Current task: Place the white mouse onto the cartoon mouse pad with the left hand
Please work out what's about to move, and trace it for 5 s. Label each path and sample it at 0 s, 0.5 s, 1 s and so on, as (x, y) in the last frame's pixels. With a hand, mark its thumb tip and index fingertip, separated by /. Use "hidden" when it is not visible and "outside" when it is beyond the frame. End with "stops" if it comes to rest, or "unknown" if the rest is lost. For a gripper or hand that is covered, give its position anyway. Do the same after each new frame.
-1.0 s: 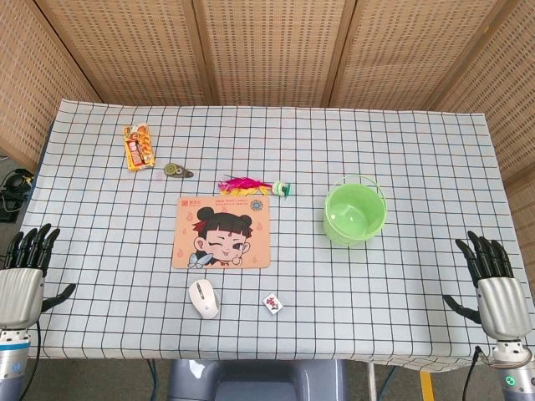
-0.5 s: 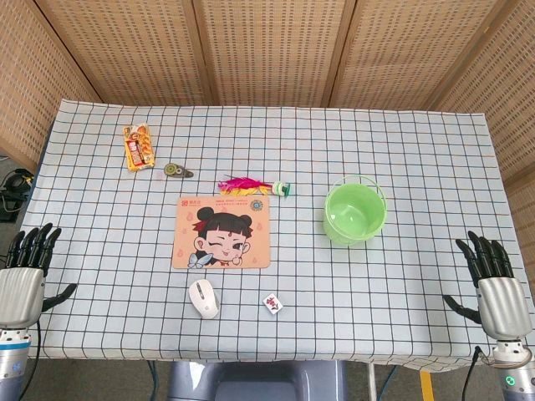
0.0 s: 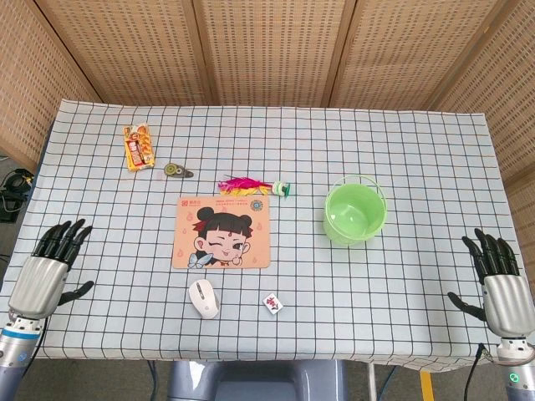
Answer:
white computer mouse: (204, 299) (204, 299) (204, 299) (204, 299) (204, 299) (204, 299) (207, 291) (203, 268) (212, 240) (228, 236) (223, 236)
left robot hand: (92, 282)/(91, 226) (136, 289)/(163, 246) (164, 298)/(197, 268) (182, 304)/(215, 278) (194, 308)/(227, 285) (194, 306)/(226, 290) (197, 300)/(225, 285) (193, 278)/(222, 267) (203, 249)/(231, 238) (217, 243)/(247, 238) (212, 243)/(241, 238)
right robot hand: (448, 293)/(463, 237) (454, 290)/(470, 235) (457, 289)/(475, 234) (462, 288)/(483, 232) (465, 287)/(488, 231) (466, 287)/(491, 231) (468, 287)/(494, 231) (474, 283)/(500, 228) (484, 279)/(514, 224) (492, 278)/(526, 224) (489, 279)/(521, 224)

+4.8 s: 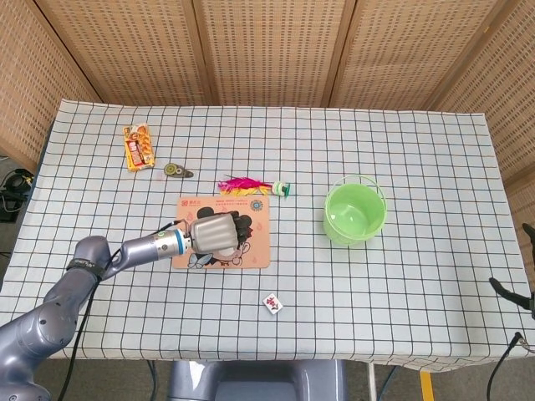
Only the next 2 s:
left robot hand: (214, 243)/(242, 239) (208, 242)/(239, 237) (209, 243)/(243, 232) (182, 254)/(208, 227) (160, 263)/(179, 222)
right robot hand: (490, 279)/(523, 224) (487, 279)/(518, 225) (483, 280)/(514, 225) (474, 284)/(500, 228) (467, 287)/(489, 231)

